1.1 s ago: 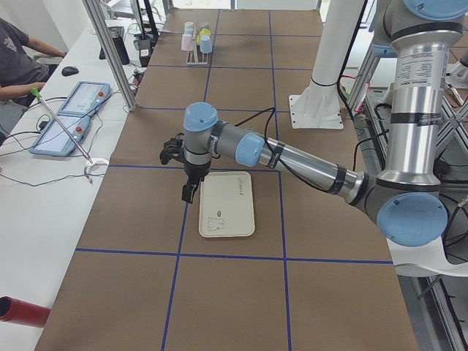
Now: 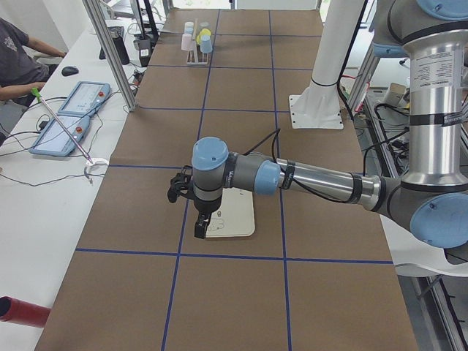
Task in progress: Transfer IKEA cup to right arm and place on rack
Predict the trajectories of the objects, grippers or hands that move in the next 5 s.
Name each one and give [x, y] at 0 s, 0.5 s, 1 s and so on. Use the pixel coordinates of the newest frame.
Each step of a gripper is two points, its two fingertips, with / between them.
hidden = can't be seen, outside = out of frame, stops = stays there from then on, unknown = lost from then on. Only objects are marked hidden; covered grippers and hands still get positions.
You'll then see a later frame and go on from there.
robot's left gripper: [202, 235]/[210, 211] [211, 247]/[217, 223] [216, 257]/[223, 232] [216, 256]/[222, 230] [215, 255]/[222, 229] [215, 255]/[222, 229] [215, 256]/[222, 230] [216, 259]/[222, 233] stops

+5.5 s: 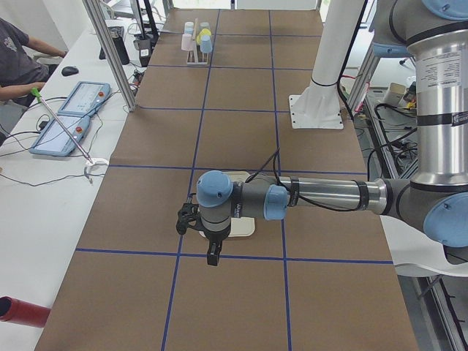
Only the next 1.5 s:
robot's left gripper: [215, 260]/[221, 234] [210, 260]/[216, 234] [203, 258]/[210, 232] [199, 254]/[205, 228]

